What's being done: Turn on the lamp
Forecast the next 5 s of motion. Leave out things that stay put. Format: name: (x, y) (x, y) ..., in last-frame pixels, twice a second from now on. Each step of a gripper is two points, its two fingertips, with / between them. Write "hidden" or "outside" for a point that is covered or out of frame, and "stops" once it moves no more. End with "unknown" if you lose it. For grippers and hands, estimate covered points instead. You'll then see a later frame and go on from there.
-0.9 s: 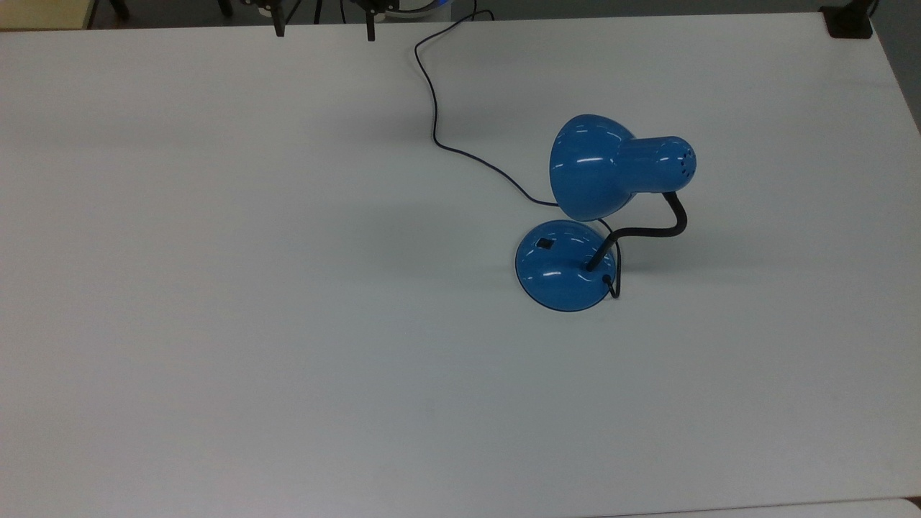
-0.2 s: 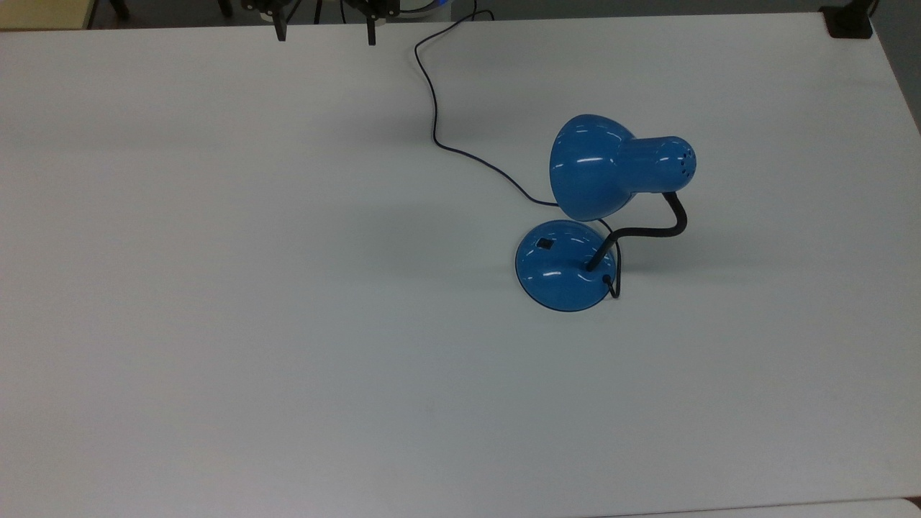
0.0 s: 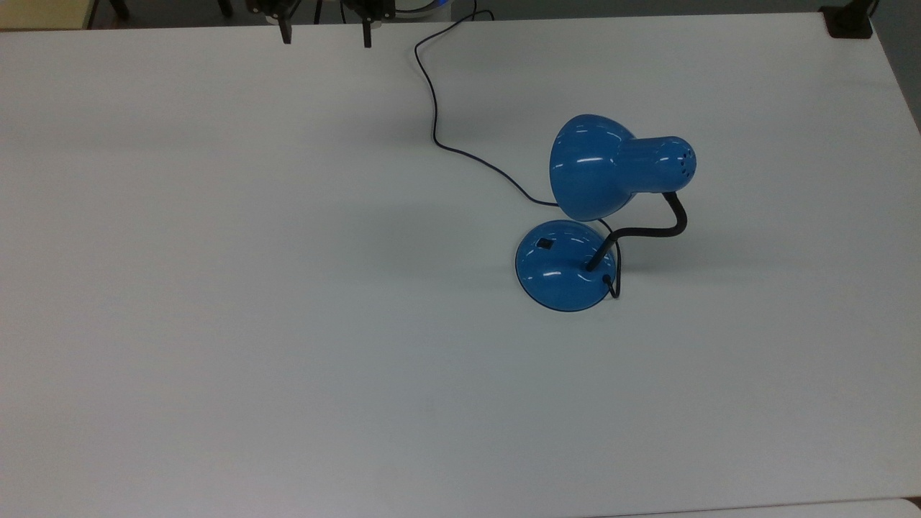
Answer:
gripper: (293, 45)/(365, 48) (328, 54)/(334, 55) (387, 103)/(388, 103) (491, 195)/(492, 195) (536, 206)/(536, 206) (549, 232)/(550, 232) (552, 241)/(553, 240) (553, 249)/(553, 249) (559, 250)/(560, 249) (558, 250)/(559, 250) (551, 251)/(551, 251)

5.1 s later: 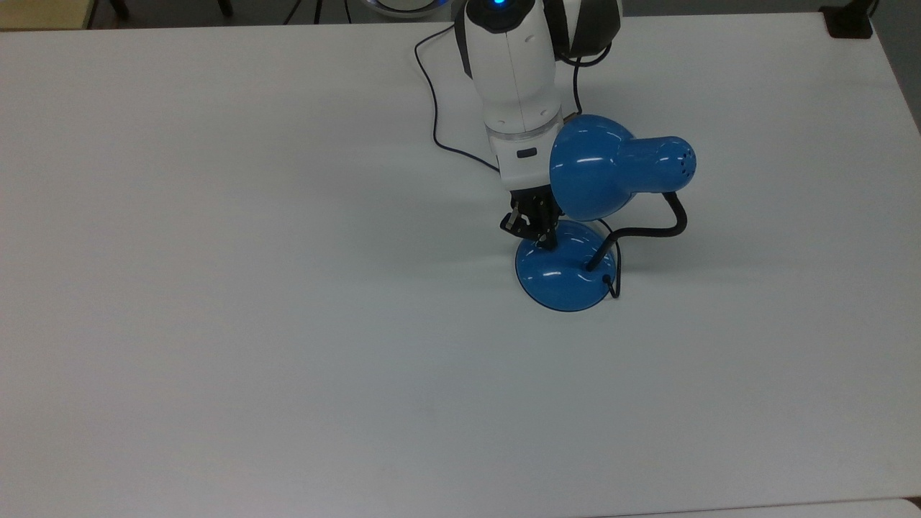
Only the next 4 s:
gripper: (551, 251)/(551, 251) (551, 251)/(551, 251) (553, 251)/(554, 251) (546, 246)/(546, 246) (446, 201)/(446, 201) (347, 145)/(348, 144) (344, 81)/(359, 80) (334, 38)/(395, 43) unknown

